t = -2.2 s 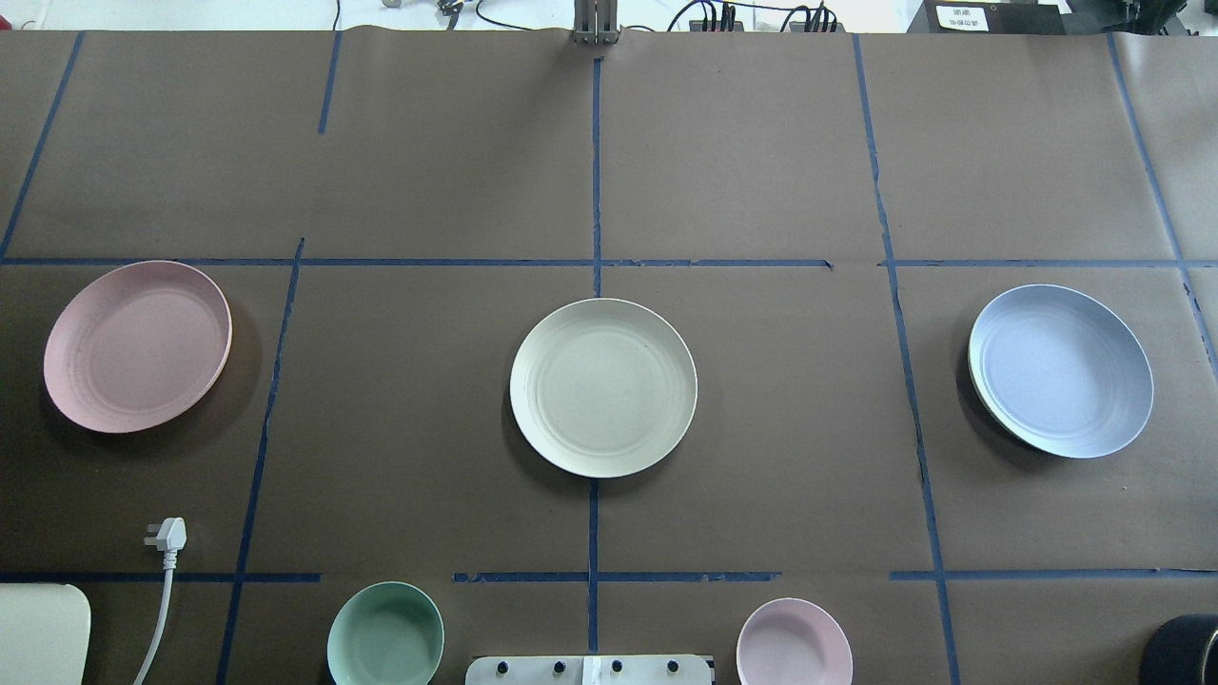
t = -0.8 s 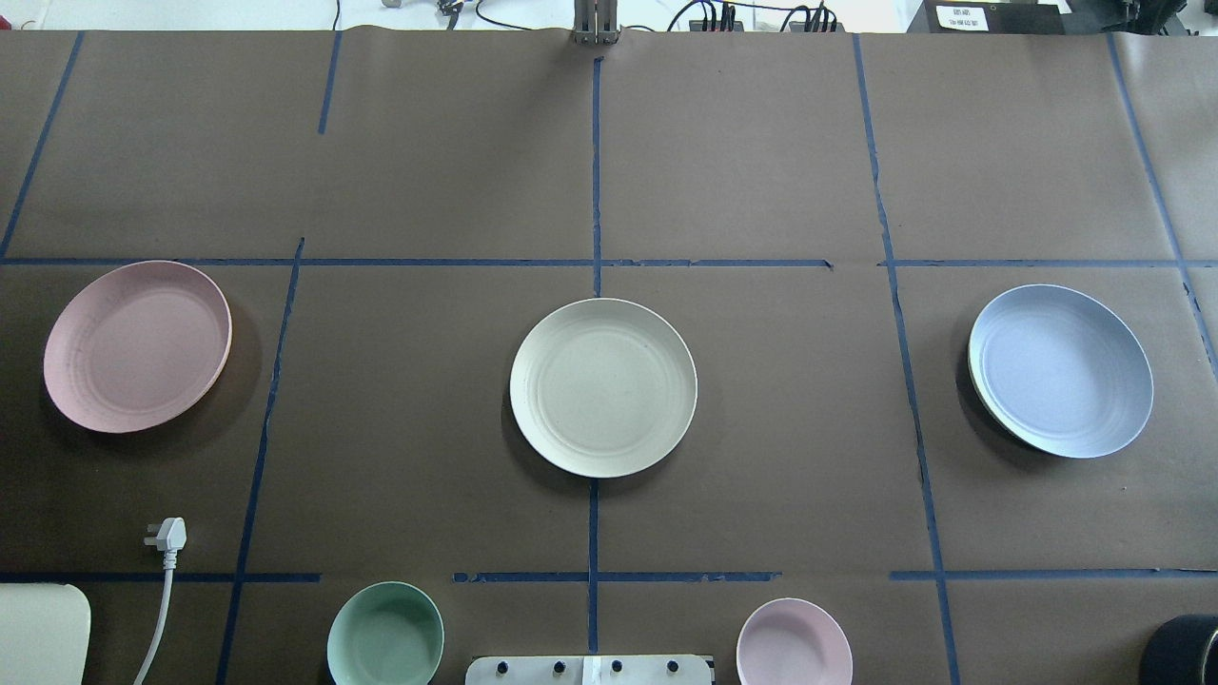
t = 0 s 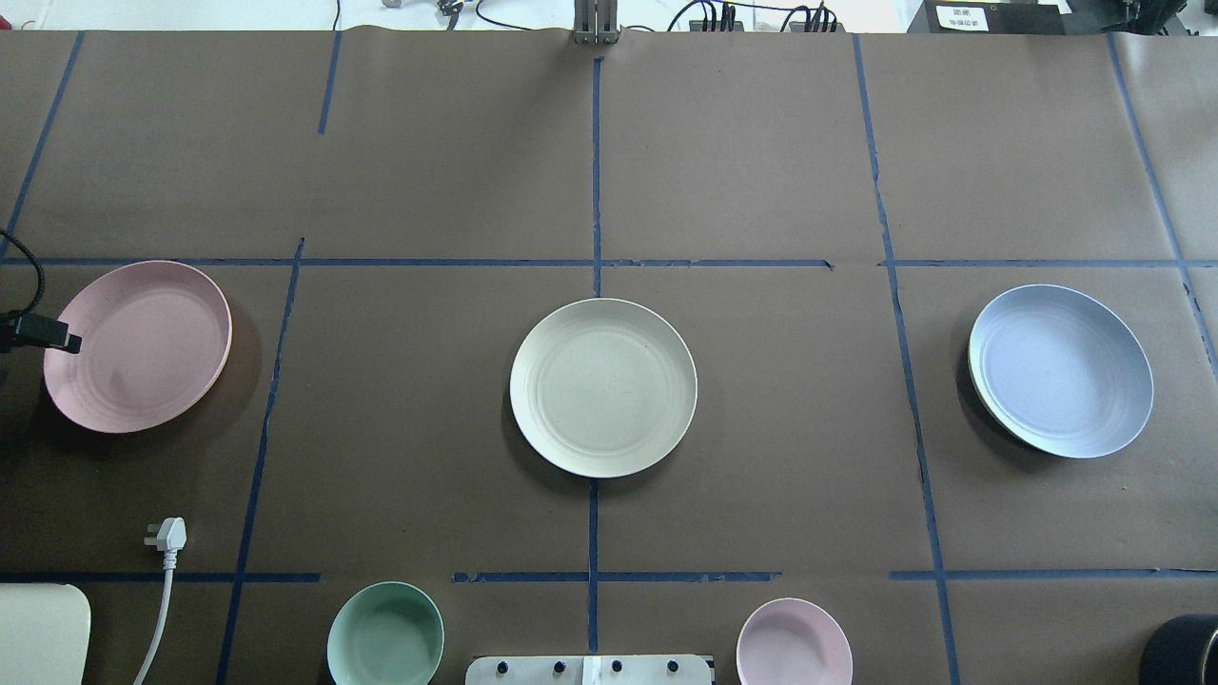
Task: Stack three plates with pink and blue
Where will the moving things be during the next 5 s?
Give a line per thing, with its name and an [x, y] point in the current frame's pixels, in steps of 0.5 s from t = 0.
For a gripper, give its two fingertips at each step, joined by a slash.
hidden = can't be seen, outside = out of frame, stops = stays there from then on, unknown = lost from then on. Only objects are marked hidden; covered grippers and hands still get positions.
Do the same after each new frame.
pink plate: [137, 346] [142, 347] [174, 352] [239, 301] [417, 297] [541, 335] [578, 363] [605, 384] stops
robot's left gripper: [43, 360]/[103, 358] [82, 363]/[111, 361] [120, 358]/[124, 358] [215, 285]/[218, 284] [402, 308]/[406, 307] [511, 375]/[514, 374] [530, 374]/[547, 368] [418, 356]/[487, 344] [191, 305]/[265, 318] outside outside

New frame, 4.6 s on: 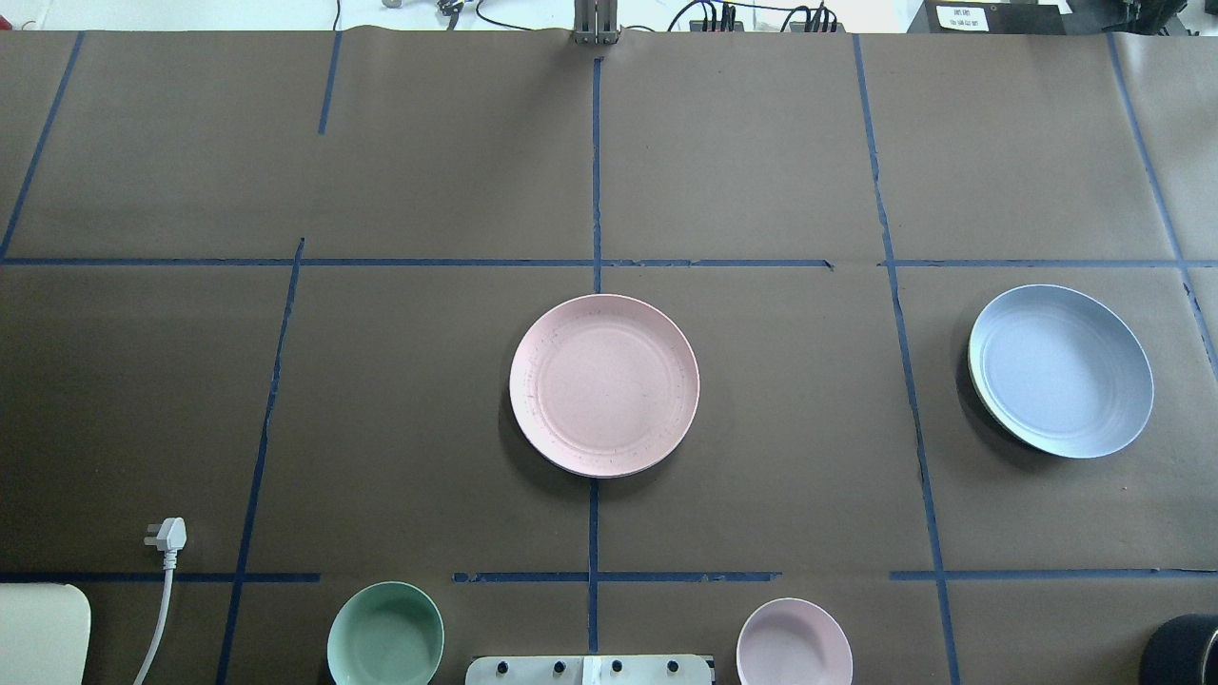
blue plate: [1060, 371] [1060, 371] [1060, 371] [1060, 371] [1056, 371] [1020, 354] [914, 302] [761, 260] [622, 307] [593, 360] [604, 383]
robot's right gripper: outside outside [1150, 357]/[1206, 360] [1105, 370]/[1159, 372] [1109, 372]/[1125, 372] [1103, 363]/[1108, 363] [1000, 294]/[1003, 294] [807, 267]/[810, 269] [695, 329]/[698, 330] [673, 369]/[682, 371] [684, 342]/[733, 358]

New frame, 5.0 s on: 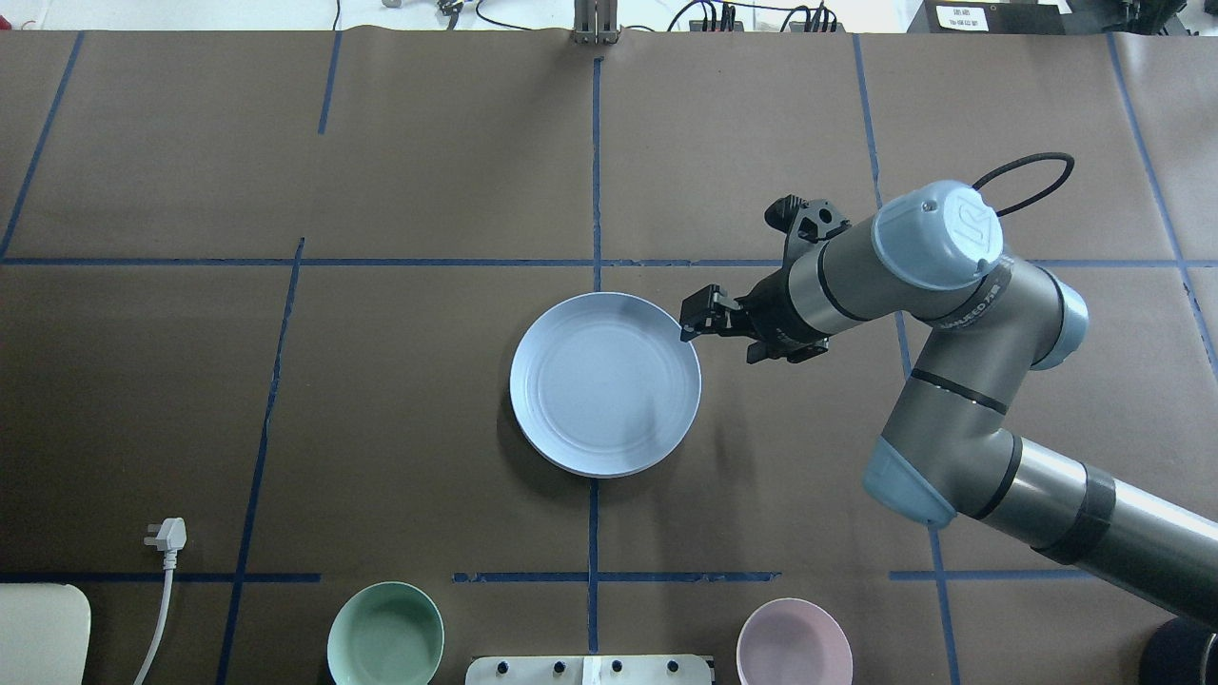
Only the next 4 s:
robot's right gripper: [687, 335]/[741, 353] [784, 279]/[851, 289] [1048, 251]/[1110, 243] outside outside stops

